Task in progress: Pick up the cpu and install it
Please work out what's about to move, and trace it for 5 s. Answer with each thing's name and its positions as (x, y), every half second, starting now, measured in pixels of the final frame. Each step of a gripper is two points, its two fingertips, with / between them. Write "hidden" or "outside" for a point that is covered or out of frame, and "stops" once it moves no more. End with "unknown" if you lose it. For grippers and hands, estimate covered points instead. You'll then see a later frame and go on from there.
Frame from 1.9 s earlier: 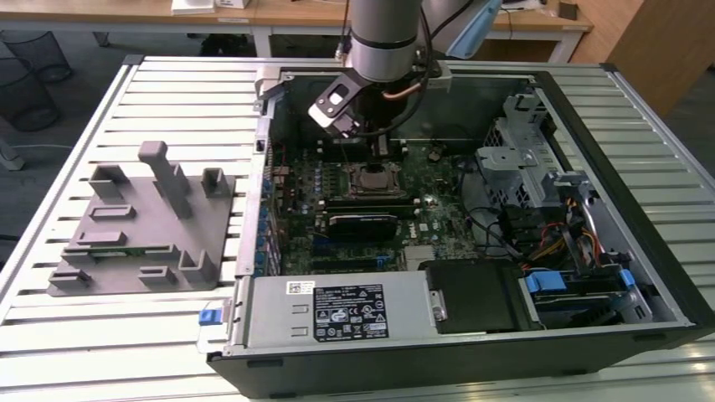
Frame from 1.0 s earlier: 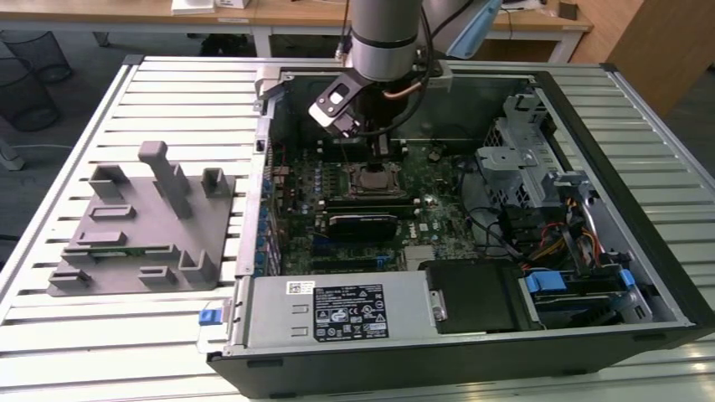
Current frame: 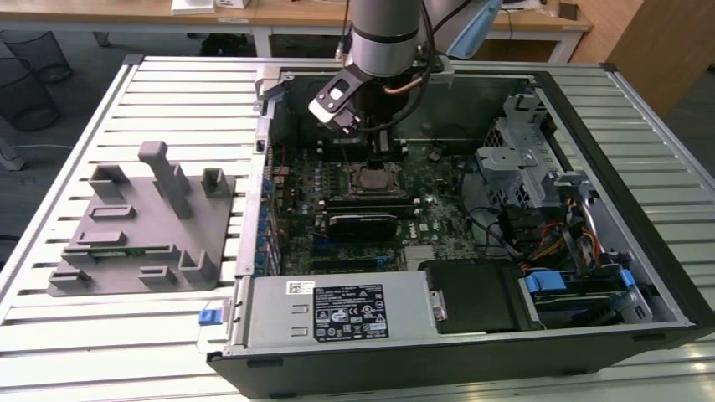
gripper: (374, 172)/(374, 172) (374, 171)/(374, 171) (375, 169)/(375, 168) (375, 164)/(375, 163) (376, 156)/(376, 156) (377, 148)/(377, 147) stops

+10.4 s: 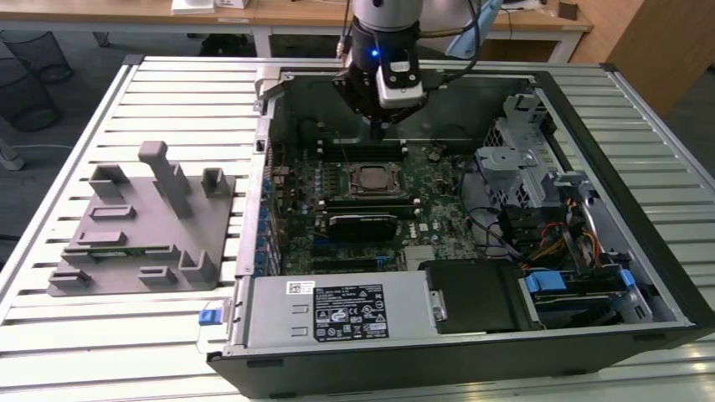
gripper: (376, 143)/(376, 143) (376, 143)/(375, 143) (375, 143)/(375, 143) (375, 144)/(374, 144) (374, 144)/(374, 144) (367, 145)/(367, 145) (354, 145)/(354, 145) (346, 146)/(346, 146) (342, 147)/(341, 147) (341, 146)/(340, 146) (335, 147)/(335, 147)

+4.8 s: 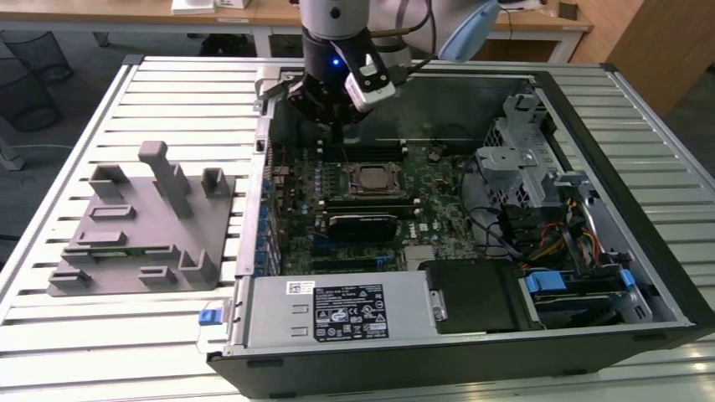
metal CPU socket lever: (343, 151) (343, 151) (343, 151) (343, 151) (344, 151) (348, 151) (353, 151) (357, 153) (362, 154) (367, 155) (368, 155)
gripper: (337, 147)/(337, 147) (333, 148)/(333, 148) (330, 150)/(330, 150) (330, 147)/(330, 147) (331, 146)/(330, 146) (339, 145)/(339, 145) (350, 145)/(350, 145) (357, 145)/(356, 145) stops

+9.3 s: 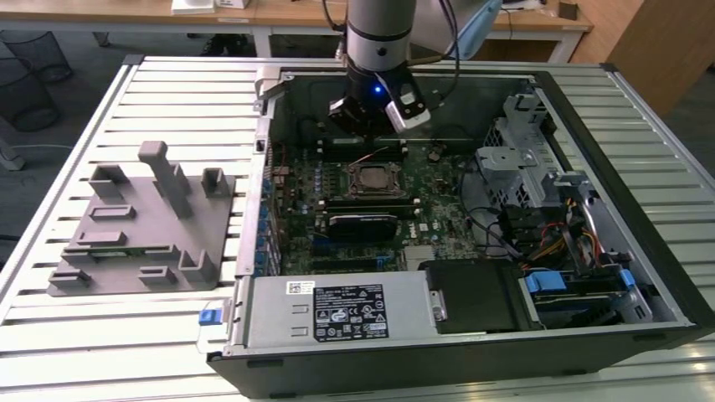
gripper: (366, 154)/(366, 154) (369, 154)/(368, 154) (369, 154)/(369, 154) (371, 154)/(371, 154) (375, 155)/(375, 155) (378, 156)/(377, 156) (378, 158)/(378, 158) (379, 160)/(379, 160) stops

